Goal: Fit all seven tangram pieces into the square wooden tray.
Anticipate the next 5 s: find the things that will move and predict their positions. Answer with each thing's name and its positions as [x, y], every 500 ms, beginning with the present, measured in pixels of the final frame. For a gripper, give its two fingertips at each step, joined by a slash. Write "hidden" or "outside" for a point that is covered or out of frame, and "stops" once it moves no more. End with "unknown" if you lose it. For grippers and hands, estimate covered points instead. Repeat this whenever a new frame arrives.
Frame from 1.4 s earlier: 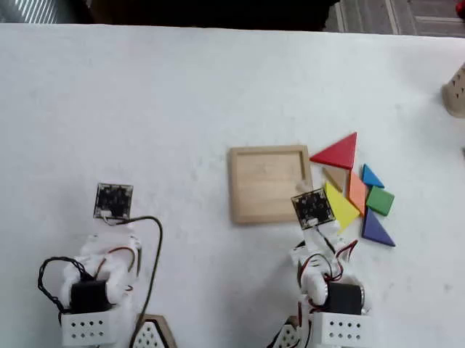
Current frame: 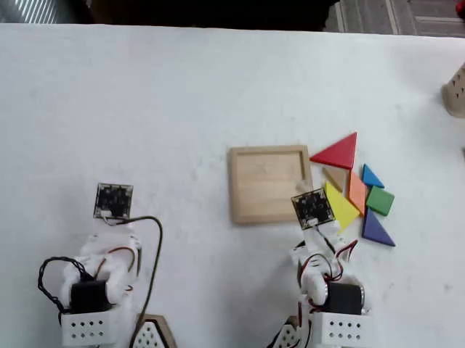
square wooden tray: [271, 184] [271, 184] [271, 184] [271, 184] [271, 184] [267, 184] [245, 183] [204, 181] [215, 182] stops
left gripper: [122, 226]/[129, 227] [118, 216]/[125, 216] [113, 206]/[120, 206] [115, 183]/[123, 182] [196, 179]/[204, 180] [241, 181]/[249, 184] [212, 175]/[219, 178] [168, 175]/[175, 178] [205, 194]/[213, 198] [205, 190]/[213, 193] [190, 179]/[197, 182]

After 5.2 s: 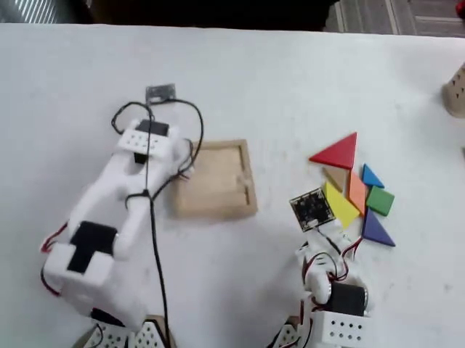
square wooden tray: [213, 180] [212, 179] [209, 178] [195, 179] [195, 179] [193, 181] [199, 182] stops
left gripper: [179, 173]/[187, 175] [181, 171]/[188, 174] [179, 172]/[186, 175] [173, 183]/[180, 186] [212, 190]/[220, 194] [217, 197]/[225, 201] [210, 185]/[217, 188] [159, 163]/[166, 164] [155, 166]/[162, 168] stops
right gripper: [313, 227]/[321, 224] [313, 227]/[321, 224] [313, 227]/[321, 224] [313, 227]/[321, 224] [313, 227]/[321, 224] [313, 227]/[321, 224] [313, 227]/[321, 224] [324, 226]/[336, 222] [370, 225]/[394, 215] [373, 233]/[399, 216] [369, 235]/[396, 218]

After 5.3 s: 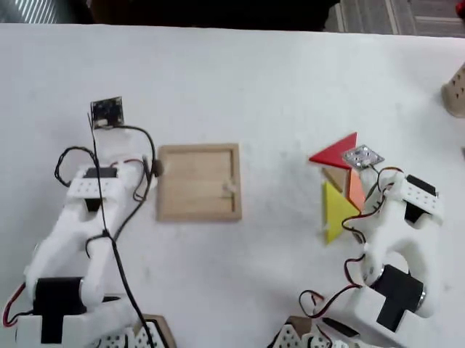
purple triangle: hidden hidden hidden hidden hidden [382, 233] [377, 232] [379, 232] [377, 232] [371, 231] [367, 231]
green square: hidden hidden hidden hidden hidden hidden hidden hidden [384, 197] [393, 189] hidden
right gripper: [365, 235]/[392, 220] [366, 235]/[393, 220] [367, 235]/[394, 220] [368, 235]/[394, 218] [369, 235]/[394, 218] [367, 237]/[390, 221] [375, 238]/[398, 220] [377, 237]/[399, 218] [379, 234]/[399, 216] [381, 230]/[399, 211] [382, 230]/[401, 210]

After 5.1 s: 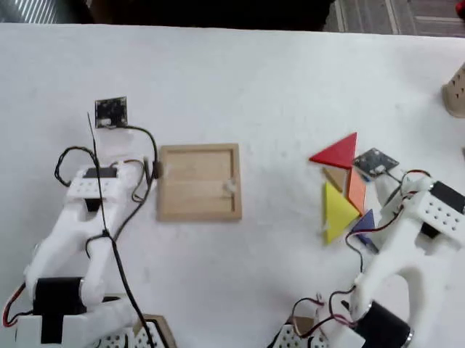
right gripper: [382, 231]/[403, 211] [356, 235]/[381, 218] [354, 231]/[382, 216] [353, 229]/[381, 217] [352, 228]/[380, 219] [357, 232]/[378, 225] [356, 232]/[376, 224] [358, 233]/[376, 226] stops

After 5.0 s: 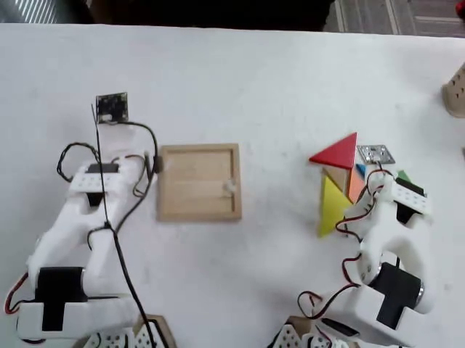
purple triangle: hidden hidden hidden [349, 224] hidden hidden [212, 176] [211, 178] [211, 178] [208, 180] [204, 183]
left gripper: [154, 163]/[161, 165] [154, 163]/[161, 165] [154, 163]/[161, 165] [154, 163]/[161, 165] [151, 160]/[158, 161] [129, 152]/[136, 152] [116, 147]/[123, 147] [116, 147]/[124, 147] [118, 148]/[125, 148] [116, 150]/[123, 150] [111, 153]/[118, 153]
right gripper: [361, 233]/[376, 227] [361, 236]/[376, 229] [360, 239]/[375, 233] [348, 231]/[363, 224] [305, 199]/[320, 192] [242, 180]/[255, 171] [209, 178]/[222, 168] [209, 177]/[224, 166] [217, 182]/[230, 173] [216, 187]/[228, 178] [210, 191]/[221, 183]

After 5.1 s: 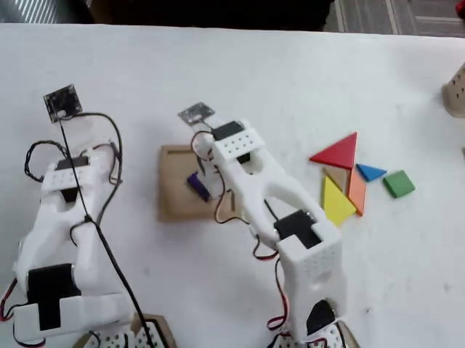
purple triangle: [203, 184] [195, 183] [190, 183] hidden [180, 174] [177, 170] [177, 168] [176, 165] [176, 162] stops
right gripper: [209, 192]/[219, 183] [199, 188]/[212, 177] [191, 187]/[205, 174] [185, 185]/[202, 170] [184, 178]/[202, 163] [181, 175]/[198, 159] [183, 174]/[200, 159] [193, 171]/[210, 157] [204, 168]/[220, 155] [282, 171]/[302, 162] [335, 197]/[357, 189]

